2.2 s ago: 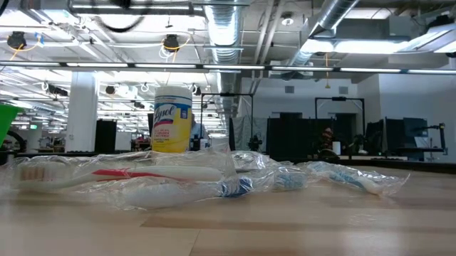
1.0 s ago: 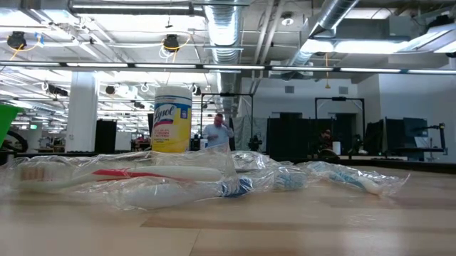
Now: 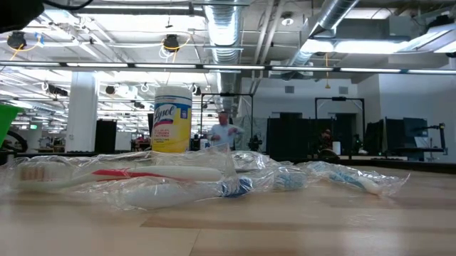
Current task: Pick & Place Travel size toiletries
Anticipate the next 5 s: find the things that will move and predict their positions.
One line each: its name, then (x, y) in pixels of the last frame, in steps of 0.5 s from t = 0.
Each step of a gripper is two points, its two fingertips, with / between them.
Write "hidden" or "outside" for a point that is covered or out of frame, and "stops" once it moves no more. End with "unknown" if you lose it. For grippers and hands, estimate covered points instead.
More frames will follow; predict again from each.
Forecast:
white vanity kit packet: hidden hidden hidden hidden hidden hidden hidden (277, 57) (261, 103) (258, 156) (258, 163)
robot's left gripper: outside outside outside outside outside outside outside (281, 49)/(283, 42) (259, 109)/(264, 106) (262, 115)/(272, 109) (273, 144)/(284, 144)

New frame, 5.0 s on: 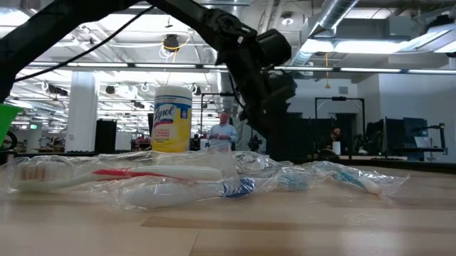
white vanity kit packet: (258, 163) (258, 163) (258, 163) (258, 163) (259, 161) (254, 135) (240, 66) (165, 16) hidden hidden hidden
robot's left gripper: (273, 144)/(284, 144) (271, 159)/(282, 159) (274, 171)/(285, 171) (270, 176)/(280, 178) (269, 167)/(271, 167) (266, 116)/(269, 114) (251, 70)/(254, 68) (177, 32)/(182, 27) outside outside outside

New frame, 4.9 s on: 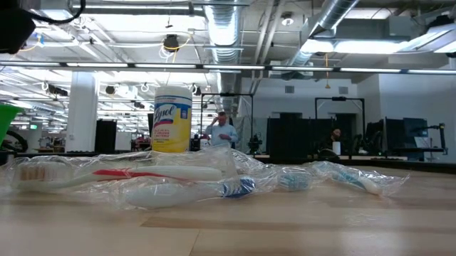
robot's left gripper: outside outside (104, 36)/(120, 24) (216, 58)/(225, 47) (233, 71)/(239, 64) (249, 56)/(255, 47) (250, 54)/(256, 45) (251, 53)/(257, 44) stops
robot's right gripper: outside outside outside outside outside (342, 49)/(362, 77) (350, 120)/(370, 130) (350, 158)/(364, 160) (349, 169)/(364, 170) (336, 171)/(354, 172) (335, 170)/(353, 172)

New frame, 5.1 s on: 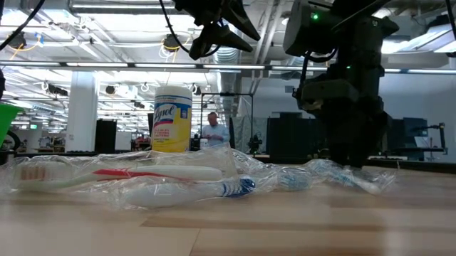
small white toiletry packet: (356, 175) (363, 175) (383, 162) hidden hidden hidden hidden hidden hidden hidden hidden
robot's left gripper: (252, 50)/(258, 41) (253, 49)/(259, 40) (253, 49)/(259, 39) (264, 48)/(269, 37) (276, 2)/outside outside outside outside outside outside outside
robot's right gripper: (334, 170)/(353, 172) (357, 185)/(368, 184) (368, 165)/(370, 165) (312, 57)/(314, 61) outside outside outside outside outside outside outside

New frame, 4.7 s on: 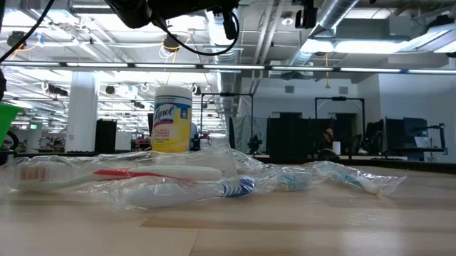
robot's left gripper: outside outside outside outside outside outside outside outside (162, 4)/(163, 3) (153, 67)/(153, 67) (147, 106)/(132, 95)

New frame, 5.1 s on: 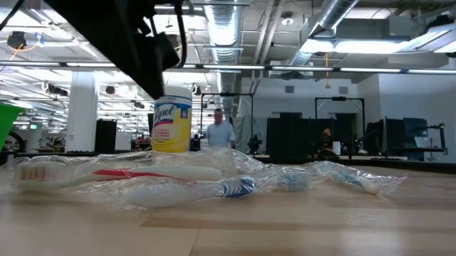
wrapped red and white toothbrush: (120, 173) (120, 173) (122, 171) (155, 100) (196, 10) hidden hidden hidden hidden hidden hidden
robot's left gripper: (158, 100)/(134, 78) (137, 174)/(83, 168) (112, 182)/(108, 182) (166, 101)/(166, 101) outside outside outside outside outside stops

